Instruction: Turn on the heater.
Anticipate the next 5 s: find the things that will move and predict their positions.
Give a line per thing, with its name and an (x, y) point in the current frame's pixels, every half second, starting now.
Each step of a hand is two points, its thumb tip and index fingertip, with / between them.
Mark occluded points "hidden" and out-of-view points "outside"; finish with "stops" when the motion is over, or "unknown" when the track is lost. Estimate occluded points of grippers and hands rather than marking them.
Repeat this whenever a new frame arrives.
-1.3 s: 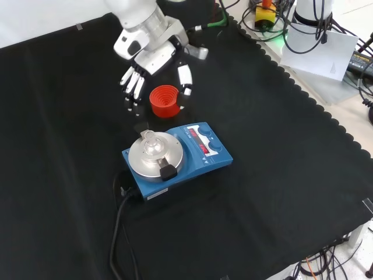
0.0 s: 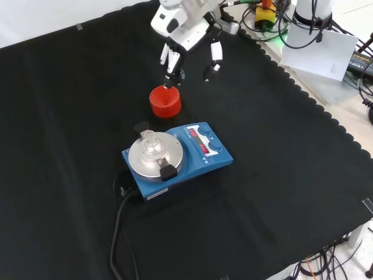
white and black five-fingered robot hand: (206, 80)/(167, 87) (219, 84)/(183, 97) (227, 88)/(196, 105) (228, 92)/(203, 112) (233, 98)/(209, 122) (237, 104)/(215, 133) (238, 108)/(216, 138) (237, 109)/(215, 139) (236, 109)/(214, 140) (236, 112)/(214, 143) (236, 113)/(214, 144)

